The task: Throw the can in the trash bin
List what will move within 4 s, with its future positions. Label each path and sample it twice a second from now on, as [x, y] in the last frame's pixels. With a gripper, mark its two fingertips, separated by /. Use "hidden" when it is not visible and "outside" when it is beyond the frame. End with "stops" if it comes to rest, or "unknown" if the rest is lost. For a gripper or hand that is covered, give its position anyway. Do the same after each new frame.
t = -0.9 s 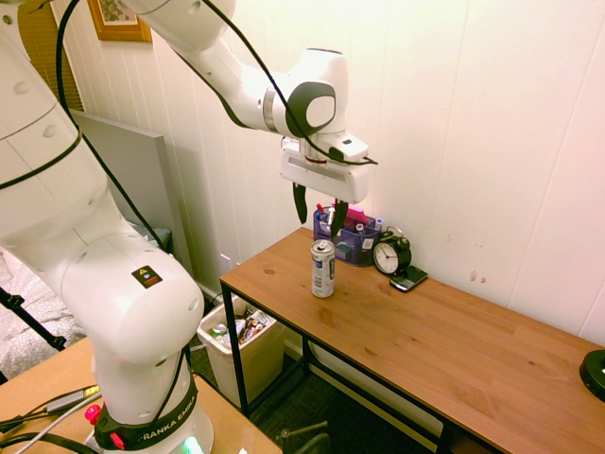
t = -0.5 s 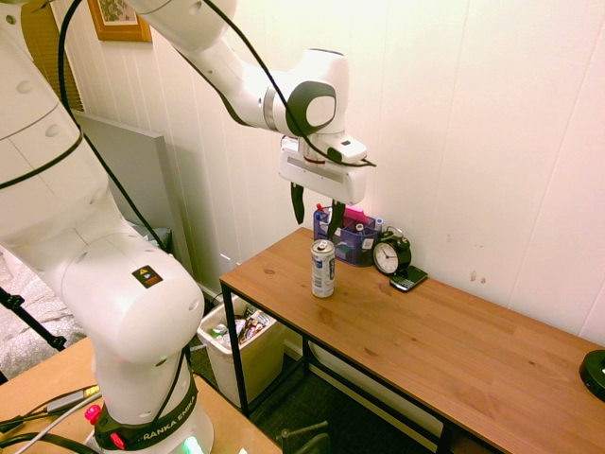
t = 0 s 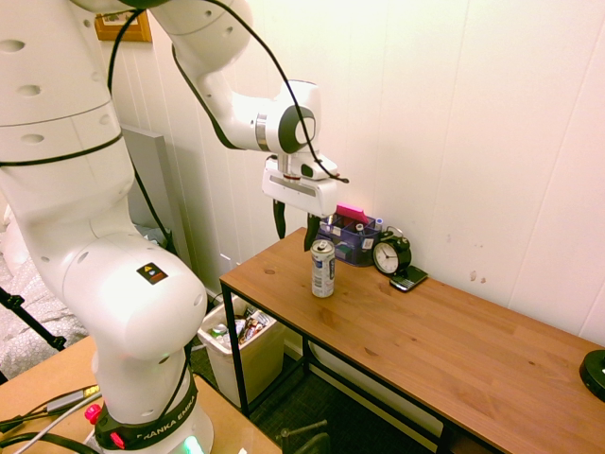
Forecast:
silver and blue can: [323, 269] [323, 269] [322, 267] [322, 267] [323, 262] [299, 238] [236, 196] [206, 172] [210, 171]
gripper: [309, 251]/[286, 239] [318, 254]/[298, 243] [326, 261]/[307, 250] [332, 263]/[313, 253] [327, 261]/[315, 255] [306, 211]/[296, 206] [220, 148]/[210, 146] [207, 172]/[199, 170] [216, 164]/[205, 161]

